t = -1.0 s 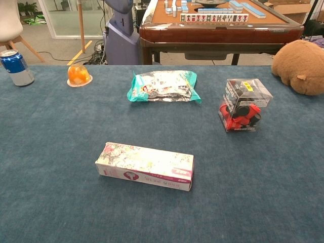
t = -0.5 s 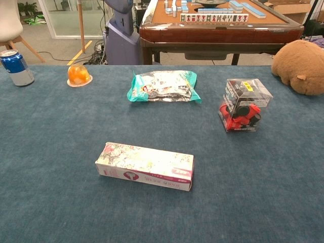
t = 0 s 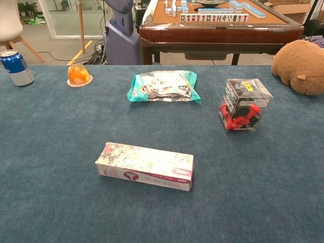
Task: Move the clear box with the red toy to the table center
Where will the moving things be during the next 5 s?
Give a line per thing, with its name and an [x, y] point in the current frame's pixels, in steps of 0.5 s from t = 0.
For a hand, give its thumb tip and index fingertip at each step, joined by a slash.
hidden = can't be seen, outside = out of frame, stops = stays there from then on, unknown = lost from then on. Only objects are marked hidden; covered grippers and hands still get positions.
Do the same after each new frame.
clear box with red toy: [245, 105] [245, 105] [245, 105] [245, 105] [237, 106] [226, 107] [207, 109] [188, 111] [174, 114] stops
five-fingered robot hand: outside outside [316, 81]/[287, 36] [276, 95]/[243, 56] [252, 100]/[220, 61] [239, 102]/[211, 61] [221, 108]/[194, 66] [201, 110]/[175, 66] [187, 112]/[161, 69] [191, 108]/[168, 63] [248, 89]/[225, 37]

